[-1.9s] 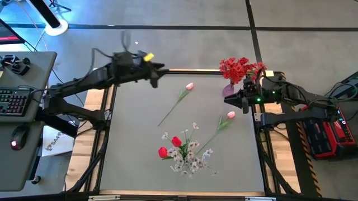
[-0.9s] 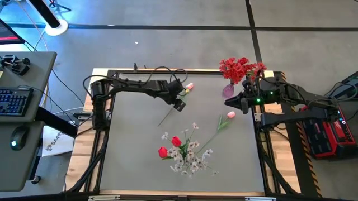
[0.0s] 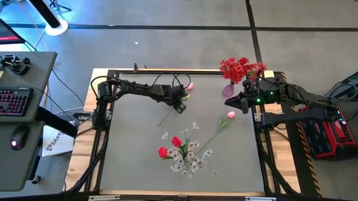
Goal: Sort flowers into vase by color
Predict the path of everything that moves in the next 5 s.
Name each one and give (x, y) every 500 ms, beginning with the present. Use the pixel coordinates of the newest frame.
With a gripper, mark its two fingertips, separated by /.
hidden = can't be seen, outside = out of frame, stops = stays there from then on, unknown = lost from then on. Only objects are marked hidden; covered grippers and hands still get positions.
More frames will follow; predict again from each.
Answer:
pink tulip: (179, 100) (184, 89) (189, 78) (199, 69) (206, 74) (211, 82) (208, 85) (208, 88) (222, 85) (239, 80) (238, 86)
robot's left gripper: (174, 103)/(177, 106) (176, 104)/(176, 105) (184, 84)/(184, 84) (197, 75)/(197, 75) (205, 82)/(205, 82) (209, 90)/(209, 90) (210, 94)/(210, 94) (210, 97)/(210, 98) (195, 89)/(194, 94) (176, 80)/(176, 86) (167, 84)/(167, 89)
robot's right gripper: (224, 103)/(225, 102) (224, 102)/(225, 101) (224, 101)/(225, 99) (225, 94)/(224, 91) (217, 93)/(217, 89) (211, 90)/(211, 85) (206, 90)/(207, 85) (204, 93)/(204, 93) (216, 89)/(216, 89) (236, 86)/(236, 86) (233, 93)/(233, 93)

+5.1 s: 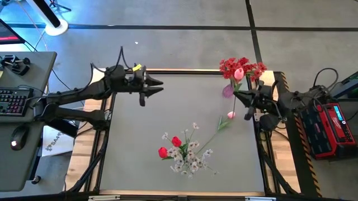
pink tulip: (237, 88) (237, 85) (237, 87) (239, 89) (273, 66) (298, 51) (296, 57) (282, 64) (268, 67) (260, 65) (253, 65)
robot's right gripper: (234, 92)/(234, 92) (234, 90)/(234, 90) (235, 91)/(235, 91) (237, 92)/(237, 92) (271, 61)/(271, 61) (292, 50)/(292, 50) (293, 54)/(293, 54) (275, 66)/(275, 66) (264, 64)/(264, 64) (259, 64)/(259, 64) (250, 64)/(250, 64)

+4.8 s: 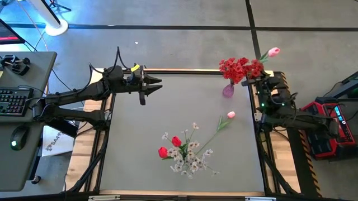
pink tulip: (257, 64) (247, 66) (241, 73) (240, 73) (238, 77) (239, 76) stops
red blossom bunch: (239, 70) (238, 71) (237, 71) (232, 64) (230, 65) (232, 66) stops
robot's right gripper: (256, 62)/(256, 62) (245, 66)/(245, 66) (240, 72)/(240, 72) (238, 72)/(240, 71) (236, 73)/(240, 71) (241, 76)/(245, 75) (244, 84)/(248, 83) (235, 97)/(239, 97) (223, 112)/(227, 112) (217, 128)/(221, 129) (214, 130)/(218, 132)

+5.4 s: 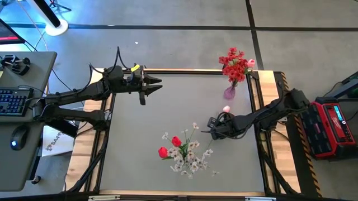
pink tulip: (218, 126) (234, 105) (250, 85) (261, 71) (265, 67) (269, 57) (259, 50) (261, 53) (257, 71) (255, 74) (255, 75)
robot's right gripper: (216, 128)/(216, 128) (227, 114)/(227, 114) (244, 89)/(244, 89) (257, 74)/(257, 74) (259, 71)/(259, 71) (268, 59)/(268, 59) (255, 55)/(255, 55) (255, 59)/(255, 59) (252, 73)/(252, 73) stops

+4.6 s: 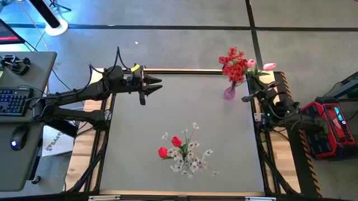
pink tulip: (255, 75) (255, 75) (250, 78) (244, 82) (247, 77) stops
robot's right gripper: (251, 75)/(251, 75) (251, 75)/(251, 75) (248, 76)/(248, 76) (240, 82)/(240, 82) (243, 80)/(245, 79) (243, 79)/(247, 76) (254, 76)/(257, 73) (239, 80)/(240, 76) (213, 99)/(213, 95) (214, 101)/(213, 98) (216, 107)/(216, 105)

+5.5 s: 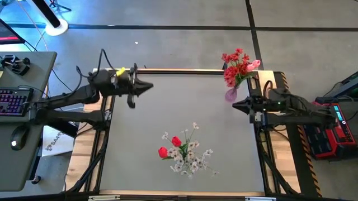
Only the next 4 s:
robot's left gripper: (153, 84)/(153, 84) (152, 94)/(152, 94) (149, 97)/(149, 97) (148, 102)/(148, 102) (147, 102)/(147, 102) (148, 103)/(148, 103) (148, 106)/(148, 106) (147, 103)/(147, 103) (144, 107)/(144, 107)
robot's right gripper: (232, 106)/(232, 105) (241, 97)/(241, 97) (237, 101)/(237, 101) (230, 105)/(230, 105) (229, 106)/(229, 106) (229, 107)/(229, 107) (228, 108)/(228, 108) (226, 110)/(226, 110) (226, 112)/(226, 112)

